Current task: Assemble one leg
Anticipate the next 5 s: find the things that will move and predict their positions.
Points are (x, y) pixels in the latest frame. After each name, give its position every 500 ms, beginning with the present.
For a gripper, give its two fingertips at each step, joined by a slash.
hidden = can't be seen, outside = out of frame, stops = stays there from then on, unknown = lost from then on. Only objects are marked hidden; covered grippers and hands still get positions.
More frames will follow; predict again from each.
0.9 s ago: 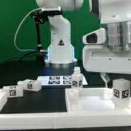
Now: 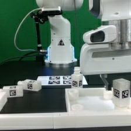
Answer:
gripper: (112, 90)/outside (116, 89)/(128, 90) (118, 89)/(124, 92) (116, 88)/(124, 93) (113, 88)/outside (107, 90)/outside (114, 90)/(126, 91) (120, 90)/(126, 93) (126, 90)/(127, 93) (116, 90)/outside (112, 90)/outside

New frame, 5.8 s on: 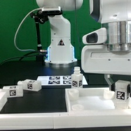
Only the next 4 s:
gripper: (116, 91)/(128, 92) (118, 90)/(122, 93) (119, 89)/(124, 95) (113, 84)/outside (109, 89)/outside (113, 91)/(130, 91) (115, 91)/(126, 92) (114, 91)/(126, 92) (105, 79)/outside

